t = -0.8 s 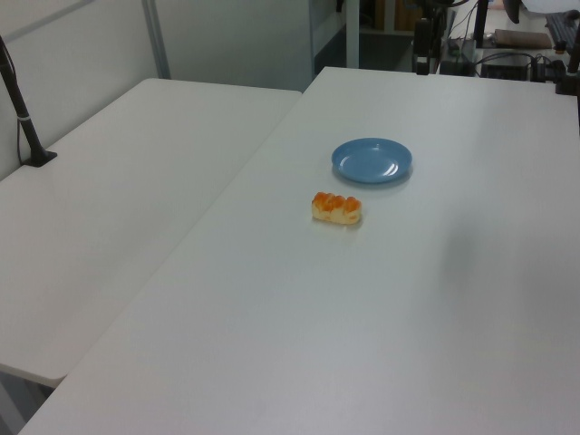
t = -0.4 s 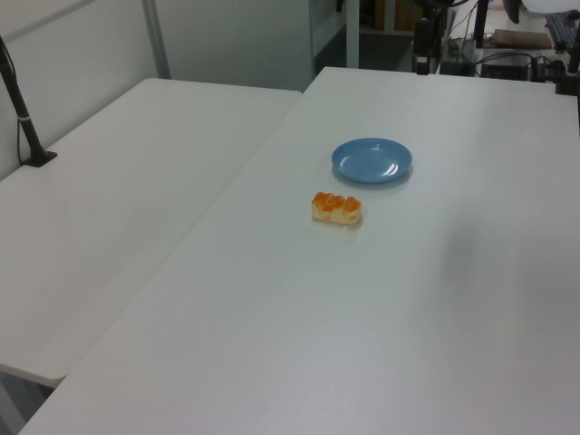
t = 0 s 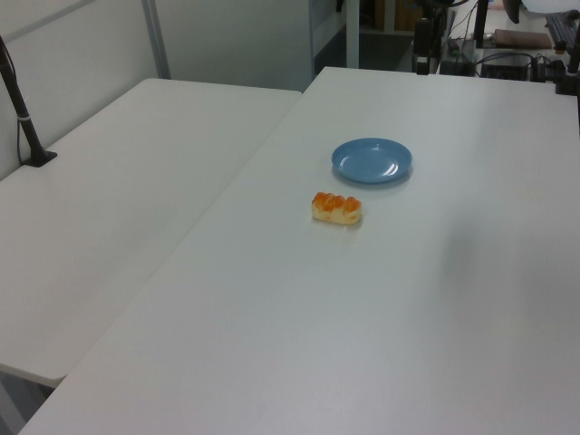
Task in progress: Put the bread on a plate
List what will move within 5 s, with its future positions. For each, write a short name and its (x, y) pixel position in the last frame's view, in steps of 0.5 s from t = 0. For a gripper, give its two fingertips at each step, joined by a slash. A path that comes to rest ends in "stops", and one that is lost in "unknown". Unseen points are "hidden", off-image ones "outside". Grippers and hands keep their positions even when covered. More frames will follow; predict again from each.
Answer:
orange-topped bread roll: (336, 208) (336, 208) (336, 208) (336, 208) (336, 208) (336, 208) (333, 204) (342, 175) (366, 151) (375, 149) (377, 154)
gripper: (434, 58)/(422, 74) (429, 63)/(418, 79) (412, 76)/(400, 93) (371, 133)/(359, 153) (343, 182)/(328, 203) (346, 195)/(330, 215) (341, 211)/(333, 223) (344, 177)/(336, 188) (377, 140)/(373, 151) (380, 149)/(377, 161) (374, 125)/(369, 144)

